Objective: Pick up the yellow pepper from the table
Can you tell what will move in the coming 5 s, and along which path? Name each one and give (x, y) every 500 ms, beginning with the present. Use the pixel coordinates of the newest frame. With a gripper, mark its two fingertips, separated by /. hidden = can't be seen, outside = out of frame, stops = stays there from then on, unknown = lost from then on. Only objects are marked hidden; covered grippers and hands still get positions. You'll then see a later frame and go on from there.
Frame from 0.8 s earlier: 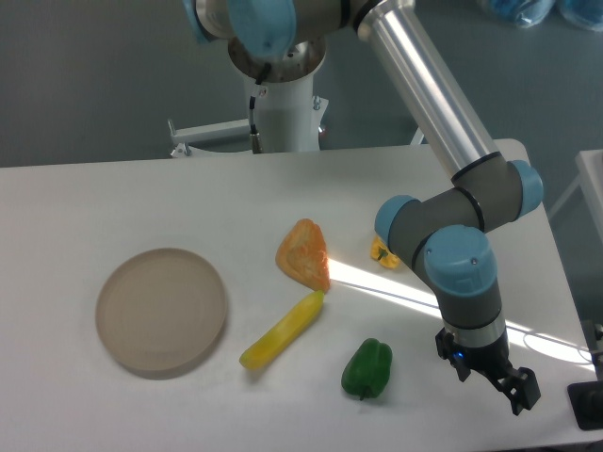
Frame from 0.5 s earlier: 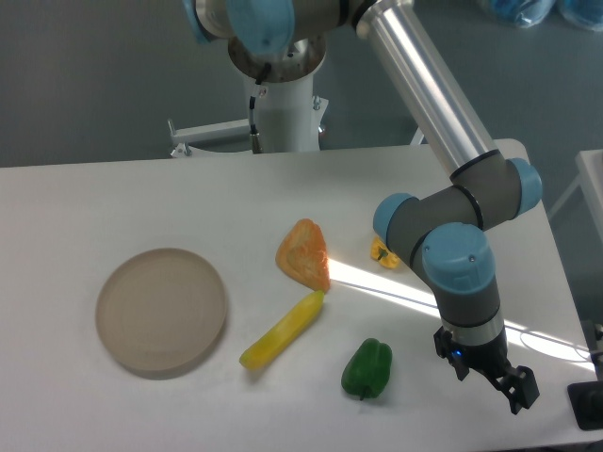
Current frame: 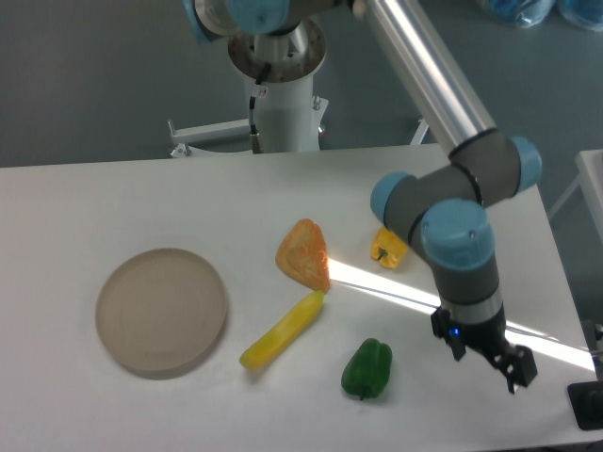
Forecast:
yellow pepper: (392, 242) (392, 242) (392, 242) (392, 242) (392, 242) (392, 242) (394, 243) (398, 245) (417, 256) (432, 286) (432, 294)
gripper: (515, 390)/(463, 359) (497, 297)/(447, 268) (454, 238)/(408, 214) (429, 234)/(386, 212) (428, 237)/(385, 216) (422, 240)/(381, 217) (414, 243)/(385, 227) (411, 241)/(395, 233) (434, 252)/(416, 243) (451, 281)/(432, 271) (451, 289)/(432, 280)

